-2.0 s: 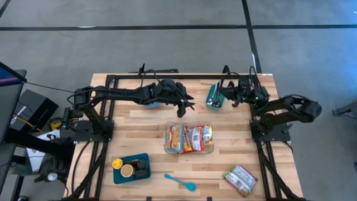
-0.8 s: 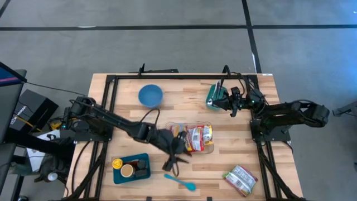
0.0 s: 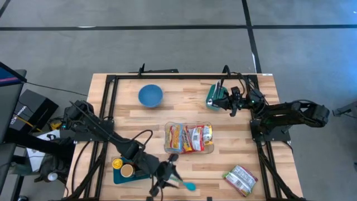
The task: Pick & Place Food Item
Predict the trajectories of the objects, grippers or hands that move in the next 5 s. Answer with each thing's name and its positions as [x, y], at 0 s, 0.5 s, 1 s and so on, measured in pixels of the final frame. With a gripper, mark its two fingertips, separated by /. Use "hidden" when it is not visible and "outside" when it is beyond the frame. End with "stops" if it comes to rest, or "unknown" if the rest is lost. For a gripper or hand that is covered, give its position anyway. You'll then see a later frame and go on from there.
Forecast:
robot's left gripper: [182, 182]/[179, 189] [184, 171]/[182, 178] [187, 173]/[184, 179] [186, 174]/[183, 180] [180, 175]/[178, 180] [178, 177]/[176, 183] [180, 178]/[177, 184] [180, 179]/[177, 184] [179, 179]/[178, 183] [179, 181]/[179, 181] [181, 179]/[181, 179]

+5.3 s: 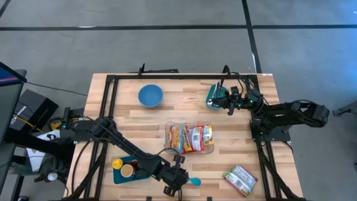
blue plastic spoon: [185, 179] [187, 149] [188, 119] [189, 88] [189, 92] [189, 94] [190, 94] [191, 94] stops
robot's left gripper: [183, 177]/[183, 178] [191, 156]/[190, 157] [191, 112]/[192, 113] [186, 89]/[187, 90] [187, 91]/[187, 92] [187, 93]/[187, 93] [189, 92]/[189, 93] [191, 92]/[191, 93] stops
robot's right gripper: [211, 100]/[211, 99] [211, 100]/[211, 100] [211, 100]/[211, 100] [212, 95]/[212, 95] [211, 93]/[211, 93] [207, 91]/[207, 90] [203, 95]/[204, 94] [202, 97]/[204, 94] [202, 98]/[203, 96] stops

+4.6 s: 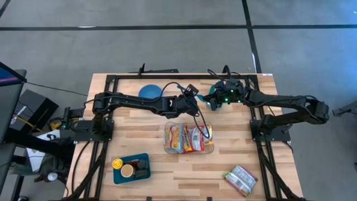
blue plastic spoon: [192, 94] [193, 94] [194, 92] [199, 87] [207, 82] [214, 82] [215, 84] [217, 86] [219, 87] [219, 88] [217, 89]
robot's left gripper: [192, 92]/[192, 93] [192, 92]/[192, 93] [193, 89]/[190, 92] [190, 87]/[188, 91] [189, 86]/[188, 90] [190, 88]/[190, 91] [194, 91]/[195, 95] [197, 95]/[198, 98] stops
robot's right gripper: [202, 98]/[203, 97] [203, 97]/[203, 97] [204, 96]/[204, 96] [207, 92]/[207, 92] [215, 87]/[215, 87] [221, 90]/[221, 90] [221, 90]/[221, 90] [222, 93]/[222, 93] [224, 96]/[224, 96] [223, 98]/[223, 98] [220, 99]/[221, 99]

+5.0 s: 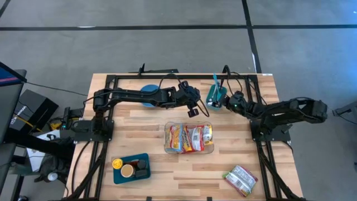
robot's left gripper: [197, 95]/[198, 99] [197, 95]/[198, 99] [197, 95]/[198, 99] [197, 95]/[198, 99] [196, 96]/[198, 99] [194, 100]/[195, 104] [194, 103]/[195, 107] [189, 107]/[189, 112] [179, 121]/[179, 125] [164, 118]/[164, 122] [163, 119]/[163, 123]
robot's right gripper: [221, 99]/[221, 99] [220, 98]/[220, 99] [219, 98]/[220, 99] [219, 98]/[220, 99] [217, 94]/[218, 95] [217, 94]/[218, 94] [216, 92]/[217, 92] [214, 97]/[215, 97] [213, 98]/[214, 98] [211, 103]/[212, 103] [213, 109]/[213, 108]

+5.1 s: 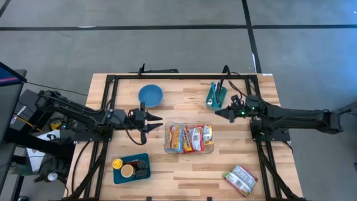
robot's right gripper: [214, 112]/[215, 111] [223, 132]/[223, 132] [228, 146]/[228, 145] [234, 156]/[235, 156] [238, 160]/[239, 159] [243, 164]/[244, 163] [240, 165]/[242, 163] [238, 166]/[242, 163] [236, 168]/[240, 165] [237, 170]/[239, 167] [238, 168]/[238, 168]

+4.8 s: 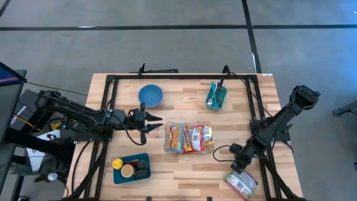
robot's right gripper: [238, 169]/[239, 168] [236, 167]/[236, 167] [232, 162]/[232, 162] [235, 164]/[235, 164] [240, 164]/[241, 162] [240, 167]/[244, 163] [237, 170]/[241, 165] [237, 172]/[239, 168] [238, 169]/[238, 169] stops

